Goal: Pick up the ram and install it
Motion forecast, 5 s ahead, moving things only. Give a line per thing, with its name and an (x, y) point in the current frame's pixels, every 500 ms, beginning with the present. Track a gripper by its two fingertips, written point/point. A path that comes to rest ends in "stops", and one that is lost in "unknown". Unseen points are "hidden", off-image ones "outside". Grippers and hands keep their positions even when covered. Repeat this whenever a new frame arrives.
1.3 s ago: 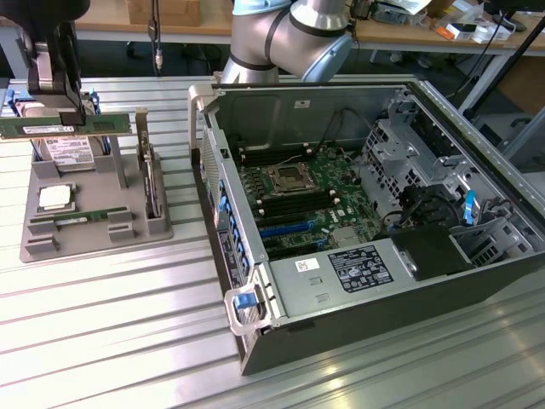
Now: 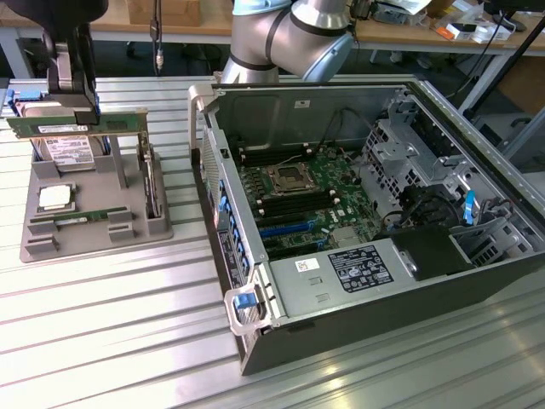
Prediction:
green RAM stick: (77, 126) (84, 126) (90, 125) (97, 125) (103, 124) (110, 124) (117, 124) (123, 124) (133, 123) (144, 122) (154, 122)
gripper: (90, 120)/(90, 122) (97, 120)/(97, 121) (102, 120)/(103, 121) (107, 119)/(108, 121) (116, 119)/(116, 120) (124, 119)/(124, 120) (128, 118)/(128, 120) (135, 118)/(135, 119) (146, 117)/(146, 119) (157, 117)/(158, 118) (165, 116)/(165, 118)

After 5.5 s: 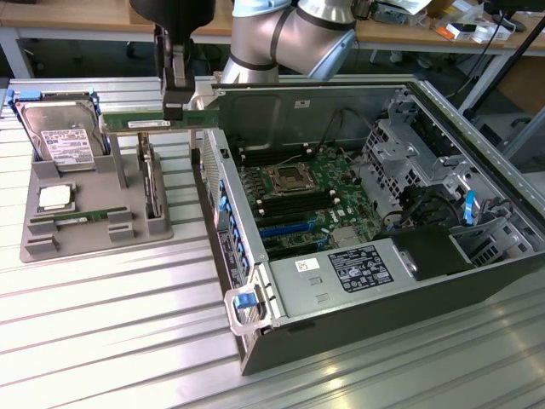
green RAM stick: (162, 122) (171, 121) (181, 121) (192, 120) (203, 120) (216, 119) (230, 118) (237, 118) (250, 117) (264, 117) (274, 116)
gripper: (174, 116)/(174, 117) (186, 115)/(186, 117) (194, 115)/(194, 116) (203, 115)/(203, 116) (212, 114)/(213, 116) (224, 114)/(225, 115) (239, 113)/(239, 114) (248, 113)/(248, 114) (261, 112)/(261, 113) (275, 112)/(275, 113) (283, 111)/(284, 112)

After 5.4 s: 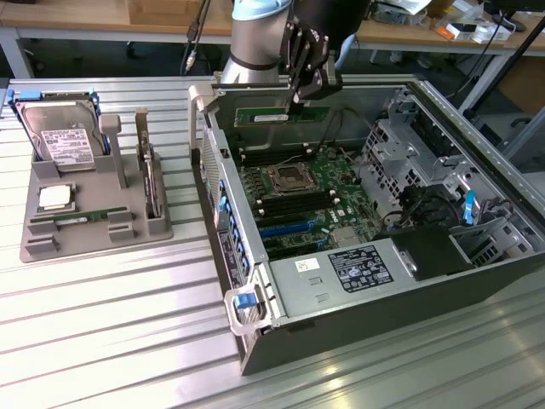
green RAM stick: (282, 116) (293, 116) (301, 115) (309, 115) (316, 115) (323, 114) (332, 114) (339, 114) (344, 114) stops
gripper: (291, 111)/(292, 112) (302, 110)/(303, 112) (312, 110)/(312, 111) (319, 110)/(319, 111) (326, 110)/(327, 111) (333, 110)/(333, 111) (340, 109)/(341, 110) (349, 109)/(349, 110) (354, 109)/(355, 110) stops

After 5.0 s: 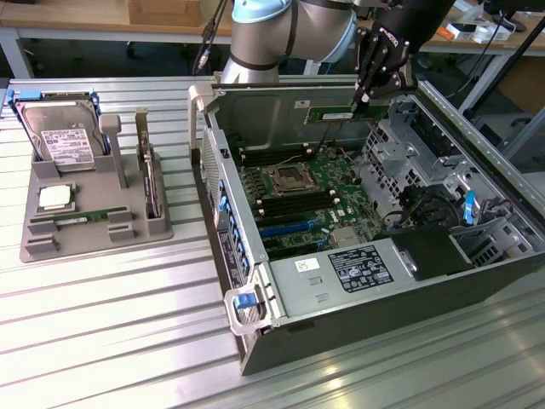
green RAM stick: (347, 113) (346, 116) (345, 118) (344, 121) (342, 124) (341, 126) (340, 129) (339, 132) (338, 135) (337, 138) (336, 140)
gripper: (357, 109)/(357, 110) (356, 110)/(357, 111) (355, 114)/(355, 115) (353, 117)/(354, 118) (352, 120)/(352, 121) (351, 122)/(351, 123) (350, 125)/(350, 126) (349, 128)/(349, 129) (348, 130)/(348, 131) (347, 132)/(347, 133) (345, 135)/(346, 136)

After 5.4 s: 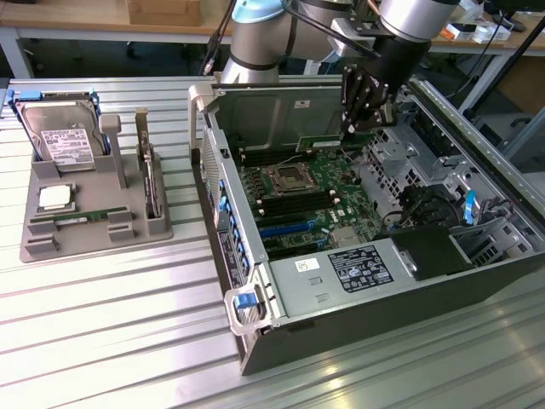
green RAM stick: (335, 142) (334, 144) (333, 145) (332, 147) (331, 150) (331, 152) (330, 154) (329, 156) (327, 158) (327, 161) (326, 163)
gripper: (344, 137)/(345, 138) (343, 140)/(344, 141) (343, 141)/(343, 142) (342, 143)/(342, 145) (341, 146)/(341, 147) (340, 148)/(340, 149) (339, 150)/(339, 151) (338, 152)/(339, 153) (337, 155)/(337, 155) (336, 157)/(337, 158) (335, 159)/(336, 160)

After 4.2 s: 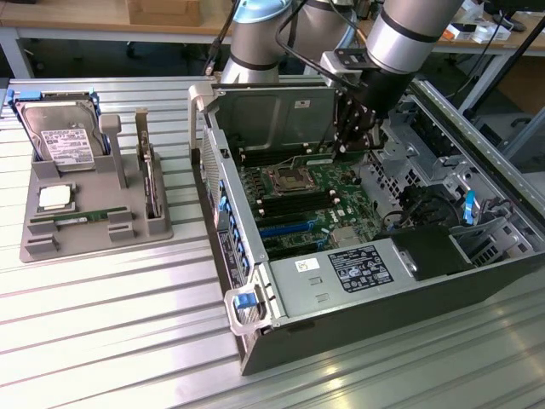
green RAM stick: (327, 159) (326, 161) (326, 164) (325, 166) (324, 168) (323, 169) (323, 170) (322, 171) stops
gripper: (337, 155)/(337, 156) (336, 157)/(336, 158) (335, 160)/(335, 161) (334, 162)/(334, 163) (333, 164)/(334, 165) (332, 165)/(333, 166) (332, 167)/(332, 168) (331, 168)/(332, 169) stops

